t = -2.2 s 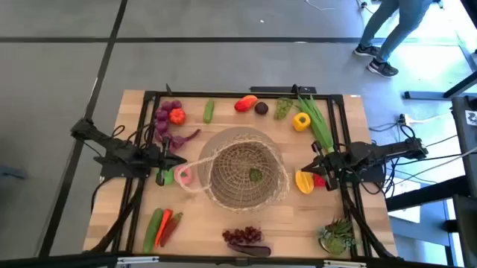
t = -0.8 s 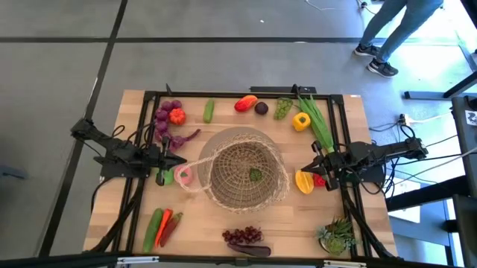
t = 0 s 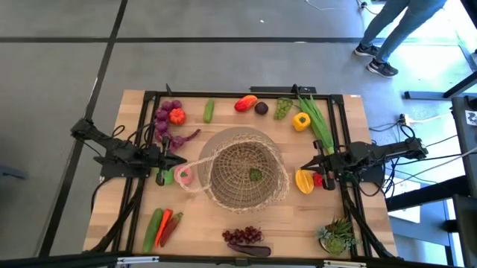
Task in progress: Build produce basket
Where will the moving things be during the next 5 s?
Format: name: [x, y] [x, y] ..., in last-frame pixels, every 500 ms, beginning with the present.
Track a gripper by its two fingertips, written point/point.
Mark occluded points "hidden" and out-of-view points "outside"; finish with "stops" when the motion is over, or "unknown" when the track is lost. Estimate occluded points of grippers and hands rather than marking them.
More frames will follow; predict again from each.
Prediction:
robot's left gripper: [187, 161]/[187, 161] [187, 157]/[187, 157] [176, 130]/[176, 130] [180, 135]/[180, 135] [170, 148]/[170, 148] [171, 147]/[171, 147] [169, 148]/[172, 151] [166, 148]/[171, 150] [157, 161]/[162, 163] [158, 169]/[163, 172] [161, 171]/[166, 174]
robot's right gripper: [301, 169]/[301, 169] [301, 168]/[301, 168] [302, 167]/[302, 167] [306, 159]/[306, 159] [300, 151]/[300, 151] [302, 140]/[302, 140] stops

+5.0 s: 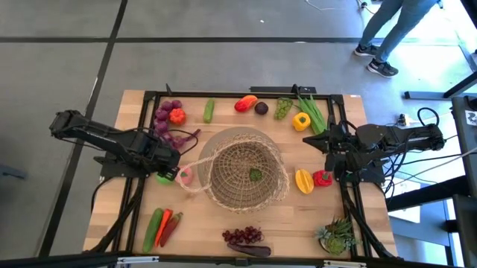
green apple: [165, 175] [165, 175] [165, 175] [165, 176] [165, 176] [163, 176] [160, 172] [154, 157] [173, 128] [208, 123] [230, 140]
pink peach: [183, 175] [183, 175] [183, 175] [183, 175] [183, 175] [183, 175] [182, 175] [171, 183] [174, 183] [178, 179] [178, 179]
robot's left gripper: [161, 171]/[166, 174] [163, 169]/[167, 171] [162, 170]/[166, 173] [161, 172]/[165, 174] [163, 173]/[164, 173] [163, 173]/[163, 173] [162, 169]/[162, 169] [159, 152]/[159, 152] [168, 122]/[168, 122] [211, 119]/[211, 119] [229, 150]/[229, 150]

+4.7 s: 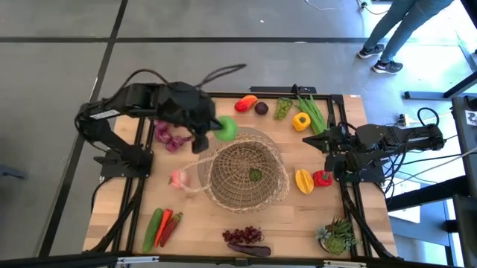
green apple: [225, 129] [234, 147] [243, 165] [247, 170] stops
robot's left gripper: [224, 131]/[224, 131] [233, 158]/[233, 158] [246, 167]/[246, 167] [245, 169]/[245, 169] [245, 167]/[245, 170] [246, 163]/[245, 167] [234, 146]/[235, 150] [204, 135]/[206, 138] [199, 130]/[202, 132] [196, 123]/[199, 126] [196, 124]/[199, 127]
robot's right gripper: [302, 140]/[302, 140] [302, 142]/[302, 142] [302, 142]/[302, 142] [302, 142]/[302, 142] [302, 142]/[302, 142] [302, 145]/[302, 145] [302, 145]/[302, 145] [303, 137]/[303, 137] [314, 125]/[315, 124] [331, 158]/[332, 154] [330, 175]/[330, 171]

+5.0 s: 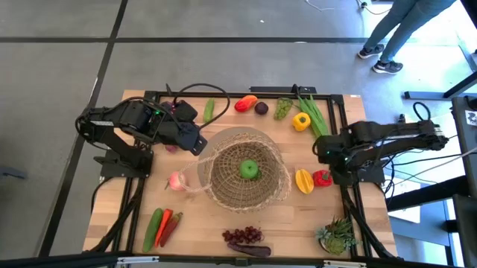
red bell pepper: [322, 179] [322, 179] [322, 179] [321, 179] [318, 178] [310, 165] [300, 137] [277, 123] [257, 141] [238, 166] [233, 179]
robot's right gripper: [330, 175]/[330, 171] [328, 177]/[328, 173] [327, 178]/[327, 174] [328, 179]/[327, 175] [326, 177]/[326, 176] [323, 164]/[323, 164] [310, 138]/[310, 137] [287, 124]/[287, 123] [262, 142]/[262, 141] [243, 168]/[243, 167] [241, 176]/[241, 176]

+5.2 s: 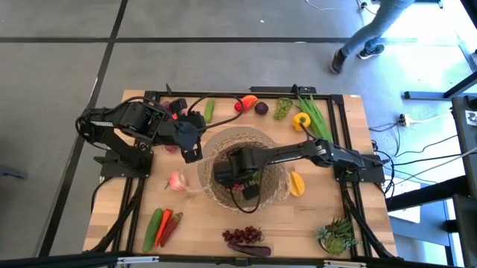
robot's left gripper: [204, 126]/[205, 130] [204, 126]/[205, 130] [204, 126]/[205, 130] [197, 132]/[198, 136] [187, 143]/[189, 146] [185, 131]/[187, 134] [185, 121]/[187, 124] stops
robot's right gripper: [241, 177]/[241, 177] [242, 180]/[241, 179] [244, 181]/[242, 176] [245, 176]/[244, 170] [247, 168]/[245, 161] [267, 159]/[265, 152] [298, 129]/[299, 122] [311, 153]/[314, 150] [302, 180]/[305, 178] [297, 185]/[300, 182] [295, 184]/[298, 181]

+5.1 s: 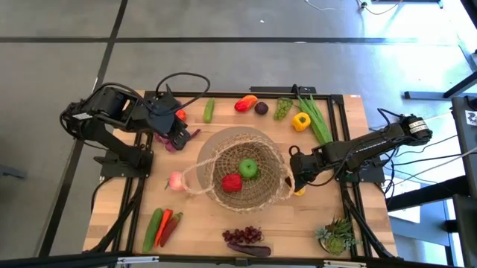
yellow starfruit: [297, 183] [299, 181] [308, 169] [308, 141] [285, 125] [249, 144] [234, 161] [227, 160] [224, 160] [219, 160] [218, 160]
robot's right gripper: [295, 184]/[298, 181] [296, 181]/[297, 181] [309, 170]/[309, 170] [311, 142]/[311, 141] [290, 119]/[290, 118] [251, 153]/[252, 152] [239, 166]/[239, 165] [232, 161]/[232, 160] [231, 161]/[231, 158] [228, 158]/[229, 153] [227, 149]/[229, 143]

